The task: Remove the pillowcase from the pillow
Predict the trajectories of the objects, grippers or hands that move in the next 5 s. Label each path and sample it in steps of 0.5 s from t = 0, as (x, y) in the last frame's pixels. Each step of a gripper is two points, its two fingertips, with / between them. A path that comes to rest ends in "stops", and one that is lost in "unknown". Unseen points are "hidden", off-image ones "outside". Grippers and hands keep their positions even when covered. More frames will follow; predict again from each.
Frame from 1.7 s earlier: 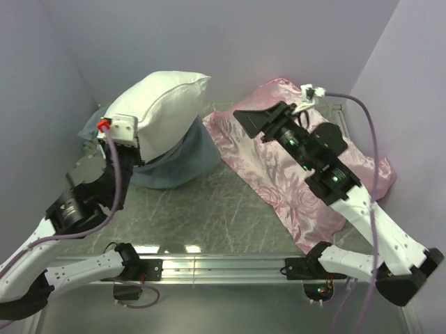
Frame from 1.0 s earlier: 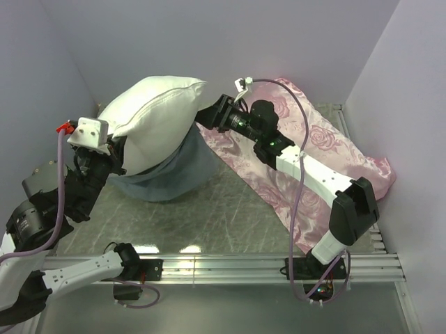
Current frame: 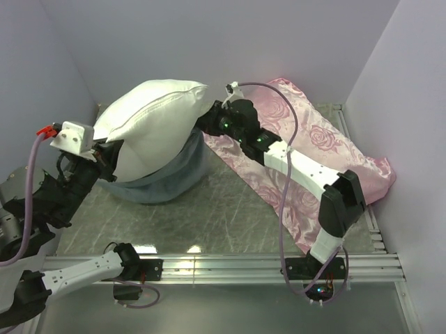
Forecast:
white pillow: (153, 136) (159, 137) (166, 139) (178, 143) (192, 148) (197, 154) (210, 159) (216, 163) stops
blue-grey pillowcase: (157, 166) (157, 171) (157, 175) (142, 153) (137, 145) (139, 147) (147, 153) (154, 158) (159, 162) stops
robot's left gripper: (122, 136)/(123, 137) (115, 135)/(116, 135) (145, 134)/(145, 134) (188, 159)/(189, 160) (220, 183)/(220, 183) (231, 195)/(231, 195) (237, 183)/(255, 194) (121, 131)/(139, 113) (107, 159)/(110, 139) (112, 154)/(113, 134) (120, 148)/(120, 137)
robot's right gripper: (195, 121)/(195, 121) (194, 135)/(194, 135) (202, 125)/(215, 129) (243, 120)/(256, 128) (231, 171)/(244, 180) (233, 171)/(244, 181) (245, 170)/(246, 170) (265, 168)/(267, 169) (262, 168)/(264, 168) stops

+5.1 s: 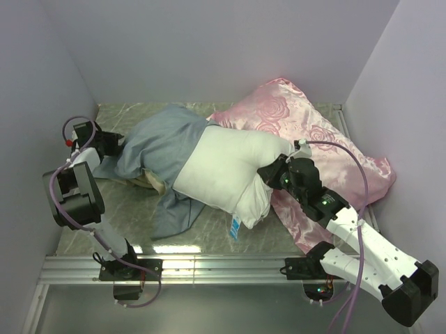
white pillow: (217, 166) (217, 166) (216, 166) (216, 166) (224, 167) (247, 169) (260, 169) (273, 174) (281, 178) (294, 185) (267, 181)
blue-grey pillowcase: (157, 162) (157, 162) (158, 162) (160, 161) (164, 159) (170, 160) (173, 158) (170, 156) (165, 152) (167, 162) (160, 163)
robot's left gripper: (121, 146)/(122, 137) (116, 148)/(118, 134) (117, 169)/(116, 149) (125, 162)/(125, 159) (117, 145)/(117, 145) (104, 140)/(104, 140) (104, 134)/(104, 134) (106, 123)/(106, 123) (99, 112)/(99, 112) (87, 110)/(87, 110) (87, 105)/(87, 105)
robot's right gripper: (260, 170)/(261, 170) (260, 170)/(262, 170) (259, 171)/(261, 172) (258, 170)/(260, 171) (270, 173)/(272, 173) (301, 157)/(303, 158) (310, 158)/(312, 159) (339, 162)/(341, 163) (348, 167)/(350, 167) (360, 170)/(361, 170) (312, 162)/(313, 162)

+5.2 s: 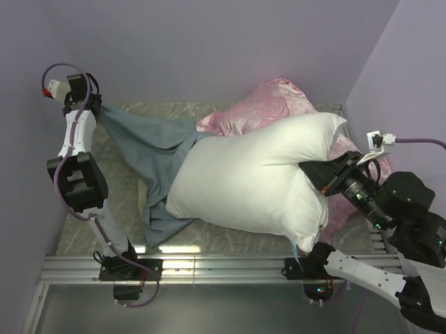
white pillow: (256, 179) (240, 177) (242, 181) (246, 180) (242, 170) (230, 160) (232, 168) (241, 183) (238, 180) (239, 180) (250, 181)
blue-grey pillowcase: (157, 164) (148, 160) (145, 159) (148, 160) (148, 160) (148, 149) (148, 143) (149, 143) (152, 142) (153, 143) (155, 145)
robot's left gripper: (94, 105)/(94, 104) (114, 119)/(122, 106) (159, 166)/(171, 155) (182, 167)/(182, 167) (176, 144)/(176, 144) (166, 125)/(166, 125) (170, 161)/(170, 161) (167, 187)/(178, 177) (151, 146)/(163, 131) (158, 148)/(173, 137) (158, 140)/(158, 140)
robot's right gripper: (299, 160)/(301, 160) (283, 160)/(285, 160) (291, 167)/(292, 167) (290, 169)/(292, 169) (305, 153)/(307, 153) (306, 152)/(308, 152) (282, 168)/(284, 168) (297, 157)/(300, 158) (299, 158)/(301, 158) (301, 161)/(303, 161) (306, 163)/(309, 163)

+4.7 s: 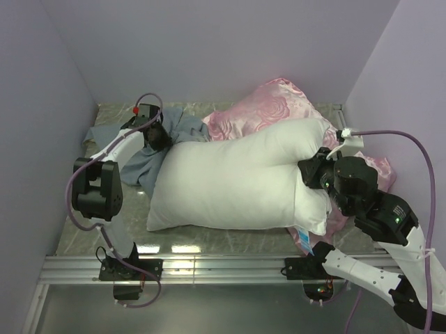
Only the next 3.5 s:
white pillow: (239, 180) (260, 182) (265, 180) (228, 184) (200, 189) (206, 193) stops
blue-grey pillowcase: (153, 143) (156, 147) (155, 150) (140, 134) (127, 121) stops
robot's left gripper: (169, 147)/(172, 145) (132, 139)/(132, 139) (132, 157)/(138, 150) (134, 144)/(143, 134) (145, 144)/(155, 135) (160, 146)/(174, 141) (152, 147)/(167, 144) (148, 152)/(163, 150)
robot's right gripper: (301, 161)/(304, 162) (321, 164)/(323, 165) (327, 163)/(329, 163) (266, 185)/(268, 185) (259, 200)/(276, 201) (262, 192)/(285, 191) (271, 173)/(293, 172) (252, 165)/(274, 164)

